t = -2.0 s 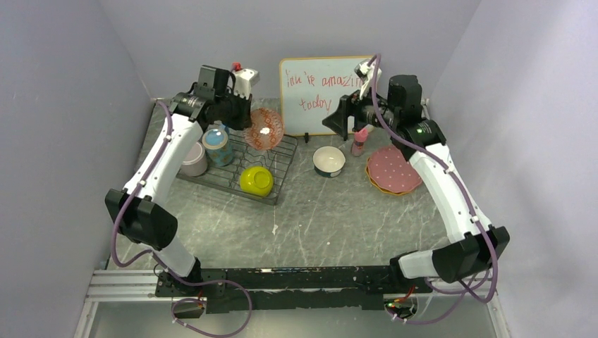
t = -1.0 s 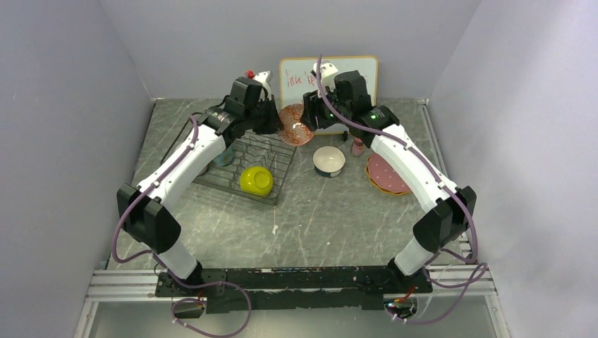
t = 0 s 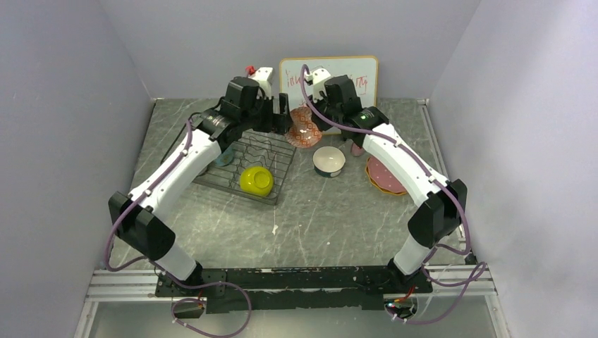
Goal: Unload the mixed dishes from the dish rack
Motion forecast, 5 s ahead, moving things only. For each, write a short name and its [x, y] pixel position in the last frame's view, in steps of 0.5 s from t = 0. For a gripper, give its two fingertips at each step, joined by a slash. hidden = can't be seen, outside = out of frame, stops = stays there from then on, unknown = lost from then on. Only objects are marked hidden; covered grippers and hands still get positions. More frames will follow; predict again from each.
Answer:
red patterned bowl: [304, 127] [311, 136] [318, 144] [326, 153] stops
robot's left gripper: [268, 120]/[292, 123] [253, 122]/[277, 131] [249, 127]/[272, 136] [249, 128]/[272, 137] [249, 128]/[271, 137] [248, 127]/[270, 137] [248, 127]/[270, 137] [248, 127]/[270, 137] [246, 128]/[269, 137] [241, 129]/[264, 139] [239, 142]/[261, 154]
robot's right gripper: [314, 118]/[316, 117] [339, 131]/[340, 131] [334, 147]/[336, 146] [334, 150]/[335, 149] [335, 149]/[337, 148] [334, 150]/[338, 148] [334, 149]/[340, 147] [341, 145]/[344, 143] [341, 147]/[343, 146] [341, 150]/[344, 149] [336, 145]/[350, 138]

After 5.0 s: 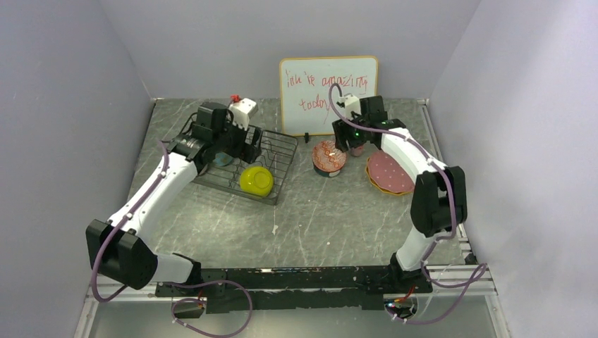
yellow bowl: [256, 181] [256, 181] [256, 181] [256, 181] [258, 181] [259, 181] [264, 176] [271, 168] [278, 161] [292, 154] [300, 150]
robot's left gripper: [239, 140]/[261, 152] [239, 165]/[260, 174] [239, 172]/[261, 176] [239, 177]/[261, 178] [241, 180]/[263, 181] [246, 180]/[263, 181] [248, 180]/[262, 181] [252, 170]/[266, 171] [263, 160]/[272, 162] [278, 149]/[282, 155] [287, 146]/[288, 152]
robot's right gripper: [336, 146]/[350, 139] [341, 158]/[358, 147] [349, 160]/[365, 149] [349, 160]/[366, 149] [350, 160]/[366, 149] [350, 160]/[367, 149] [350, 161]/[367, 149] [348, 155]/[364, 143] [321, 151]/[332, 132] [312, 166]/[314, 155] [316, 162]/[312, 150]

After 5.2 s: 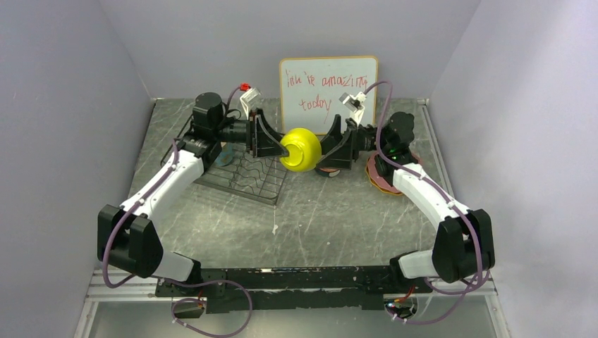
yellow bowl: [301, 149] [301, 153] [301, 157] [304, 157] [313, 151] [320, 151] [326, 151] [330, 152] stops
robot's left gripper: [288, 146]/[289, 153] [289, 149]/[288, 157] [290, 153]/[287, 162] [289, 149]/[289, 162] [281, 145]/[287, 160] [249, 129]/[268, 143] [218, 122]/[243, 130] [212, 120]/[238, 127] stops
robot's right gripper: [315, 164]/[310, 153] [312, 166]/[308, 160] [310, 170]/[310, 169] [310, 170]/[310, 169] [314, 164]/[314, 163] [332, 165]/[333, 164] [329, 160]/[330, 159] [326, 163]/[326, 162] [325, 167]/[326, 166] [324, 168]/[325, 167] [324, 169]/[327, 163]

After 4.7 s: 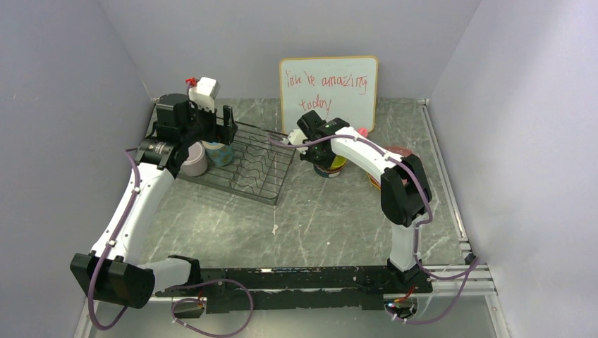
blue patterned mug: [219, 147] [219, 147] [219, 147] [219, 147] [219, 147] [219, 147] [219, 147] [219, 147] [219, 147] [220, 147] [224, 136]
robot's left gripper: [211, 120]/[237, 127] [210, 120]/[237, 128] [208, 121]/[234, 129] [204, 130]/[229, 138] [201, 134]/[225, 140] [205, 137]/[228, 141] [207, 139]/[229, 143] [208, 140]/[230, 143] [209, 139]/[230, 143] [209, 140]/[230, 142] [210, 127]/[231, 125]
robot's right gripper: [325, 170]/[326, 166] [324, 171]/[328, 163] [322, 166]/[330, 152] [328, 179]/[342, 155] [328, 182]/[342, 158] [328, 183]/[341, 159] [327, 184]/[341, 160] [327, 184]/[341, 160] [326, 179]/[340, 155] [321, 159]/[337, 133] [310, 148]/[328, 124]

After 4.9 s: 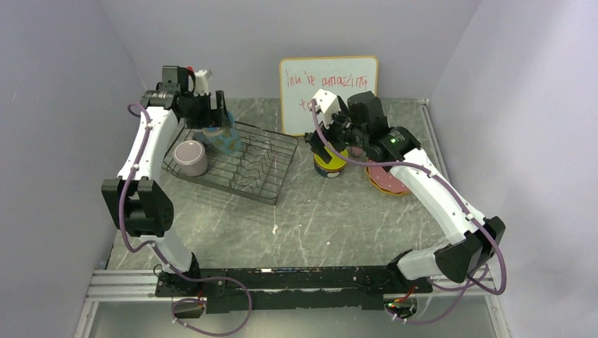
blue patterned mug: [222, 135] [242, 136] [267, 138] [280, 132] [288, 126] [291, 123] [301, 125] [320, 127] [344, 133] [363, 171] [369, 185]
robot's left gripper: [208, 127]/[231, 125] [226, 133]/[243, 124] [252, 137]/[264, 125] [271, 128]/[278, 115] [277, 130]/[281, 116] [278, 127]/[281, 114] [282, 132]/[286, 120] [267, 123]/[273, 114] [242, 119]/[260, 121] [230, 122]/[251, 128] [226, 120]/[248, 127]
robot's right gripper: [312, 149]/[329, 124] [302, 136]/[320, 121] [298, 141]/[309, 140] [298, 136]/[302, 137] [296, 131]/[297, 132] [298, 128]/[298, 128] [307, 132]/[307, 132] [326, 130]/[326, 130] [347, 143]/[348, 142] [366, 182]/[367, 181] [368, 194]/[369, 193]

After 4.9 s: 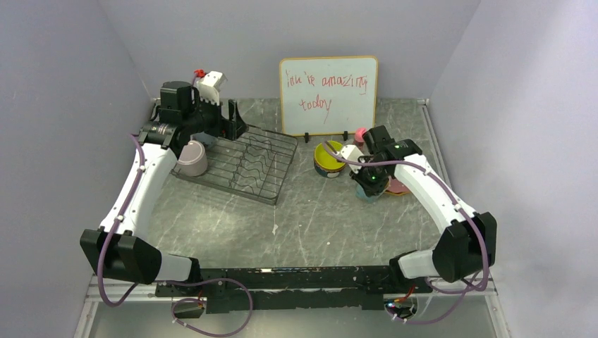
small grey-blue cup: [204, 134] [204, 134] [204, 134] hidden hidden [204, 134] [204, 134] [204, 134] [206, 136] [213, 145] [215, 151]
robot's left gripper: [226, 120]/[248, 127] [223, 121]/[246, 129] [222, 121]/[244, 130] [214, 122]/[238, 132] [196, 134]/[221, 143] [205, 129]/[223, 140] [217, 124]/[226, 137] [218, 126]/[224, 140] [217, 129]/[220, 137] [225, 135]/[225, 137] [231, 147]/[231, 149]
robot's right gripper: [368, 193]/[369, 192] [363, 197]/[364, 195] [362, 198]/[362, 196] [359, 200]/[362, 193] [353, 200]/[365, 178] [354, 198]/[367, 176] [356, 201]/[369, 179] [356, 201]/[370, 180] [357, 203]/[371, 182] stops

